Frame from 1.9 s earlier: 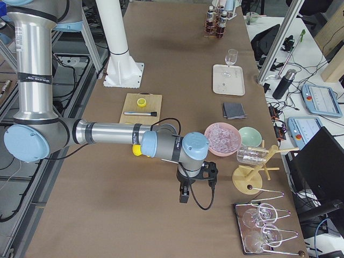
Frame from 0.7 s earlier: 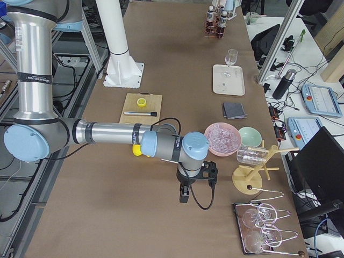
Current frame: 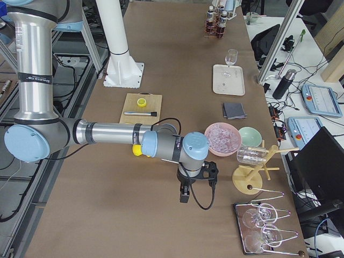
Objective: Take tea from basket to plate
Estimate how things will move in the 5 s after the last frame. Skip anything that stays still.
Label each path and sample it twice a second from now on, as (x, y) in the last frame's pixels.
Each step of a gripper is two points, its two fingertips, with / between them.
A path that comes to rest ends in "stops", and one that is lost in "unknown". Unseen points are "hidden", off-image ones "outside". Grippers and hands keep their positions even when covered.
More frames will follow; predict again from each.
copper wire basket: (215, 23) (215, 23) (215, 23) (215, 23) (214, 22) (212, 21) (209, 20) (207, 22) (204, 30) (201, 38) (186, 55)
tea bottle with white cap: (221, 25) (221, 25) (221, 25) (221, 25) (220, 24) (218, 24) (216, 23) (214, 25) (211, 33) (208, 42) hidden
tea bottle with white cap: (210, 20) (210, 20) (210, 20) (210, 20) (209, 20) (207, 18) (205, 16) (203, 17) (199, 26) (196, 34) (182, 52)
tea bottle with white cap: (220, 17) (220, 17) (220, 17) (220, 17) (219, 17) (217, 15) (215, 14) (213, 15) (210, 22) (208, 30) (195, 46)
robot's left gripper: outside outside outside outside outside outside outside outside (212, 1)/(209, 1) (205, 15)/(202, 15) (193, 31)/(189, 31)
robot's right gripper: (184, 179)/(183, 199) (184, 179)/(183, 199) (184, 179)/(183, 199) (184, 179)/(183, 199) (184, 179)/(183, 199) (184, 179)/(183, 199) (189, 169)/(190, 188) (193, 162)/(197, 180) (205, 132)/(210, 148) (213, 101)/(222, 114) (214, 82)/(224, 95)

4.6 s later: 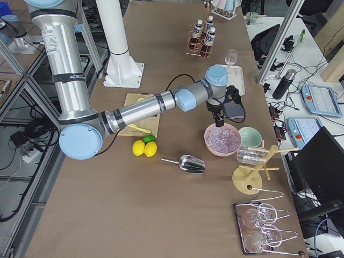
copper wire basket: (200, 39) (184, 57) (178, 65) (177, 67) (176, 70) stops
tea bottle with white cap: (207, 43) hidden hidden hidden (183, 74) stops
tea bottle with white cap: (196, 35) (180, 54) hidden hidden hidden hidden (170, 68) stops
tea bottle with white cap: (207, 31) (193, 49) (187, 56) (185, 58) stops
robot's left gripper: (204, 17)/(201, 17) (191, 32)/(188, 32) (182, 40)/(179, 40) stops
robot's right gripper: (213, 98)/(222, 111) (214, 80)/(224, 92) (208, 65)/(216, 77) (204, 59)/(212, 70) (198, 55)/(205, 66) (191, 53)/(198, 63) (186, 55)/(193, 64) (184, 57)/(191, 66) (180, 57)/(187, 67) (181, 59)/(188, 66) (183, 59)/(189, 66)

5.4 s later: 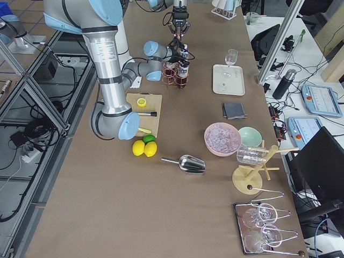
copper wire basket: (175, 70) (175, 70) (175, 70) (176, 70) (176, 70) (177, 70) (184, 60) (192, 49) (201, 38) (214, 25) (216, 20)
tea bottle with white cap: (182, 74) (182, 70) (184, 67) (189, 65) (194, 63) (201, 67) (213, 66) (225, 64) (235, 65) (237, 73) (232, 75)
tea bottle with white cap: (170, 68) (170, 68) (170, 68) (170, 67) (171, 67) (171, 66) (179, 57) (187, 47) (197, 36) (209, 24) (211, 18)
tea bottle with white cap: (183, 60) (183, 60) (183, 60) (183, 59) (183, 59) (184, 59) hidden hidden hidden (220, 20) (221, 14)
robot's left gripper: (180, 42)/(177, 42) (180, 42)/(177, 42) (180, 42)/(177, 42) (181, 42)/(177, 42) (181, 42)/(177, 42) (181, 42)/(178, 42) (189, 35)/(185, 35) (198, 25)/(195, 25) (209, 11)/(206, 12) outside outside
robot's right gripper: (185, 60)/(189, 64) (186, 60)/(188, 63) (186, 53)/(189, 56) (192, 48)/(195, 52) (200, 48)/(203, 51) (207, 50)/(210, 54) (220, 46)/(223, 49) (229, 42)/(232, 45) (243, 49)/(246, 52) (241, 58)/(244, 61) (235, 61)/(238, 64)

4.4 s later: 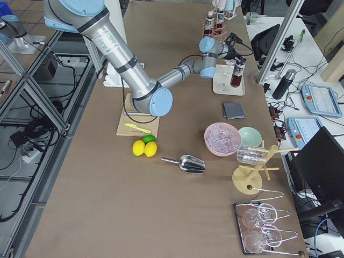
copper wire basket: (214, 26) (216, 21) (217, 16) (217, 18) (215, 19) (212, 19) stops
tea bottle with white cap: (238, 73) (233, 75) (229, 76) stops
tea bottle with white cap: (209, 25) (211, 19) (212, 14) (212, 15) (210, 16) (207, 16) stops
tea bottle with white cap: (219, 21) (221, 15) (222, 10) (222, 12) (220, 13) (218, 14) stops
robot's right gripper: (242, 57)/(245, 60) (236, 61)/(238, 64) (233, 61)/(236, 64) (231, 60)/(236, 65) (227, 55)/(235, 62) (218, 49)/(225, 56) (206, 85)/(210, 95) (190, 128)/(194, 141) (184, 142)/(183, 158) (178, 157)/(175, 175) (176, 160)/(173, 178)

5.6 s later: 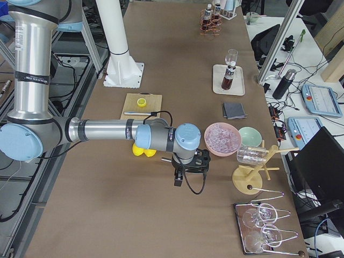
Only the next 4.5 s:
robot's left gripper: outside outside outside outside stops

